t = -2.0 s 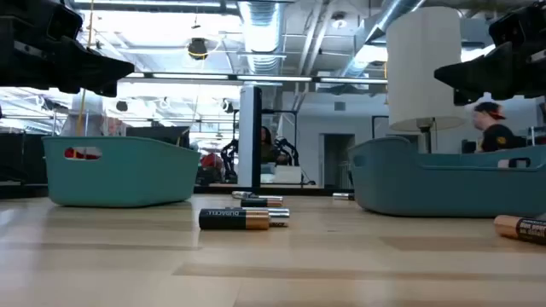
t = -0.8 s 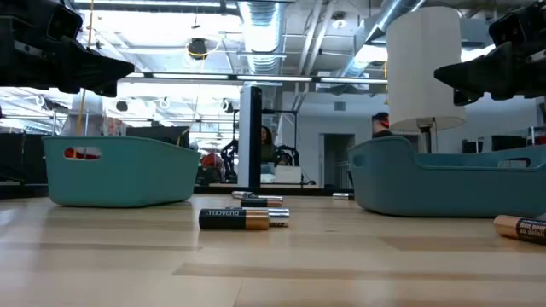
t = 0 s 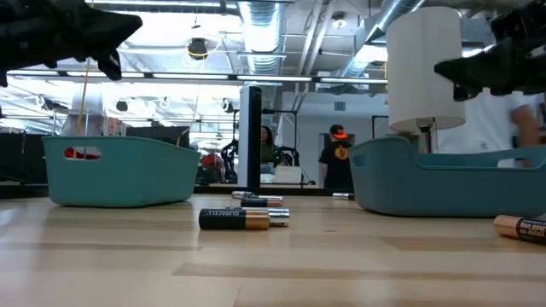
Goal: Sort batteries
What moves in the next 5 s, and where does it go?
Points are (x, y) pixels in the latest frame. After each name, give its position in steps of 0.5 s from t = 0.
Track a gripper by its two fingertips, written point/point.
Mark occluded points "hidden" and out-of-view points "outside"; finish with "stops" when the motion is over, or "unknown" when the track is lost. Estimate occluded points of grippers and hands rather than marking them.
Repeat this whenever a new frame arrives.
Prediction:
silver battery: hidden hidden hidden hidden hidden hidden hidden hidden hidden (19, 155) (57, 128)
robot's left gripper: (143, 20)/(143, 20) (201, 62)/(201, 60) (243, 108)/(244, 108) (198, 77)/(190, 74) (33, 86)/outside outside outside outside outside (1, 181)/outside (101, 66)/(93, 65)
robot's right gripper: (439, 66)/(435, 68) outside outside outside outside outside stops

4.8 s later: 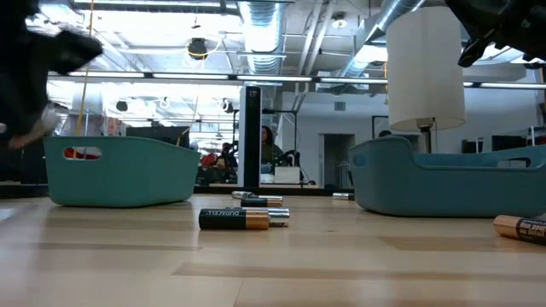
silver battery: (33, 132) (92, 122) (138, 114) hidden hidden hidden hidden hidden hidden hidden hidden
robot's left gripper: (47, 124)/(37, 124) (139, 71)/(137, 70) (145, 118)/(146, 120) (161, 96)/(164, 96) (179, 58)/(181, 55) (161, 72)/(159, 65) (155, 67)/(153, 59) stops
robot's right gripper: outside/(445, 0) outside/(445, 0) (441, 6)/(438, 11) outside/(406, 5) outside/(293, 1) (233, 94)/(235, 101) (240, 182)/(243, 180) (257, 203)/(258, 198) (257, 212)/(259, 208) (260, 220)/(261, 218) (251, 202)/(252, 200)

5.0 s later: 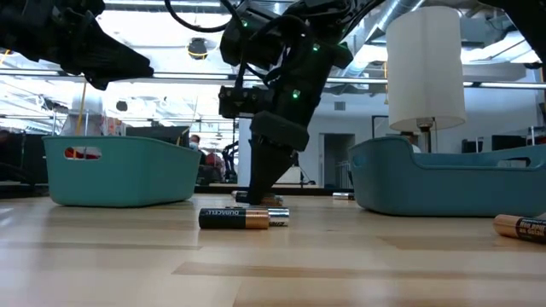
black and copper battery: (256, 198) (230, 134) (283, 90) (362, 86) (417, 116) hidden hidden hidden hidden hidden hidden
silver battery: (266, 200) (266, 200) (266, 200) (266, 200) (266, 200) (266, 200) (266, 200) (266, 200) (266, 200) (271, 194) (278, 138)
robot's left gripper: (155, 69)/(151, 62) (154, 71)/(151, 63) (154, 72)/(151, 65) (153, 74)/(150, 66) (169, 62)/(168, 54) (244, 90)/(245, 86) (272, 162)/(272, 164) (266, 200)/(265, 202) (260, 215)/(259, 217) (264, 210)/(264, 211) (289, 152)/(289, 152)
robot's right gripper: (251, 202)/(252, 200) (221, 135)/(222, 135) (258, 68)/(258, 71) (367, 87)/(366, 90) (424, 129)/(421, 131) (412, 116)/(408, 118) (415, 108)/(410, 112) (414, 105)/(410, 110) (413, 104)/(408, 109) (411, 103)/(407, 108) (404, 99)/(402, 103)

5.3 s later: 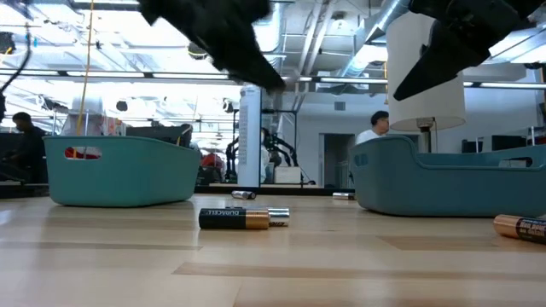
silver battery: (280, 87) (188, 102) hidden hidden hidden hidden hidden hidden hidden hidden hidden
robot's left gripper: (283, 88)/(283, 87) (176, 87)/(175, 86) (142, 134)/(144, 133) (131, 127)/(126, 123) (92, 67)/(67, 52) (23, 82)/outside outside outside outside outside outside
robot's right gripper: (398, 93)/(396, 98) (384, 83)/(383, 90) (366, 70)/(367, 79) (363, 65)/(365, 75) (359, 70)/(362, 79) (350, 62)/(354, 71) stops

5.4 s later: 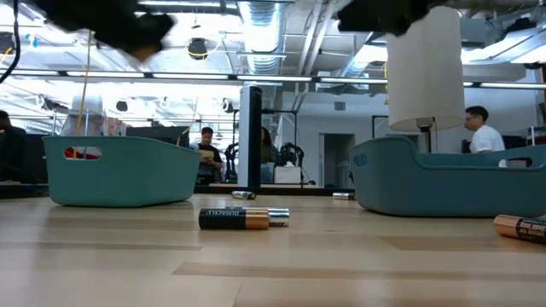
black and copper battery: (154, 38) (258, 55) (359, 82) hidden hidden hidden hidden hidden hidden hidden hidden
robot's left gripper: (170, 39)/(164, 34) (275, 43)/(275, 40) (374, 71)/(375, 68) (405, 118)/(412, 113) (361, 66)/(364, 62) (279, 41)/(280, 38) (248, 32)/(247, 27) (239, 19)/(238, 14) (238, 26)/(237, 21) (238, 29)/(236, 24) (237, 32)/(235, 28)
robot's right gripper: (338, 16)/(339, 28) outside outside outside outside (457, 21)/(436, 51) outside outside outside outside outside

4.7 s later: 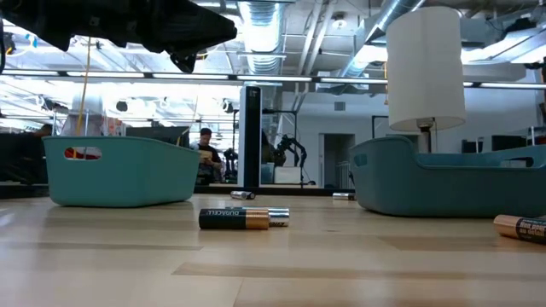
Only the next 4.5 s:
silver battery: hidden hidden hidden hidden hidden (466, 114) (280, 79) (196, 81) hidden hidden
robot's left gripper: (238, 30)/(236, 25) (237, 33)/(235, 28) (237, 33)/(235, 28) (237, 35)/(235, 31) (237, 35)/(235, 31) (238, 29)/(236, 25) outside outside outside outside
robot's right gripper: outside outside outside outside outside (427, 110)/(429, 112) (247, 70)/(250, 73) (189, 70)/(193, 72) (133, 100)/(141, 104) (142, 96)/(162, 103)

